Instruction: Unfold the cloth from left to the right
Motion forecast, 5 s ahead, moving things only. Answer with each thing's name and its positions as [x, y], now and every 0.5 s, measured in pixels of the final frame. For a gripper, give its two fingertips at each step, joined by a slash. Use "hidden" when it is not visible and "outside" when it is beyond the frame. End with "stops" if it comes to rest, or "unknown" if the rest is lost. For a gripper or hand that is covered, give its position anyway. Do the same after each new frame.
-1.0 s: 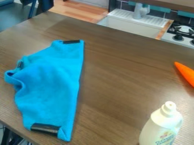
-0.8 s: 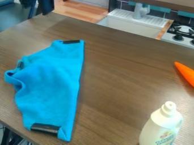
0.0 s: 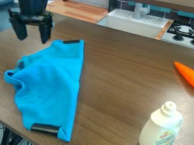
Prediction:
blue cloth with black tape: [50, 87] [50, 87] [50, 87] [50, 87] [50, 87] [49, 86] [49, 85] [51, 83] [55, 85] [63, 81] [72, 79]
black robot gripper: [22, 40]/[44, 43] [18, 54]/[40, 58] [12, 56]/[35, 62] [13, 61]/[29, 65] [14, 67]/[23, 68] [16, 64]/[22, 65] [19, 56]/[24, 57] [35, 44]/[40, 43] [66, 39]/[71, 40] [97, 42]/[102, 42] [113, 47]/[119, 47]

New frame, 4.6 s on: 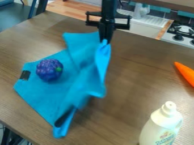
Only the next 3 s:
blue cloth with black tape: [65, 80] [74, 79] [83, 78] [90, 78] stops
purple toy grapes: [49, 70] [52, 69] [55, 69] [57, 69] stops
black robot gripper: [102, 43]/[108, 44] [116, 48]/[122, 48] [129, 52]/[136, 53] [140, 55]/[148, 57] [139, 56]/[150, 59] [138, 57]/[152, 61] [137, 58]/[155, 63]

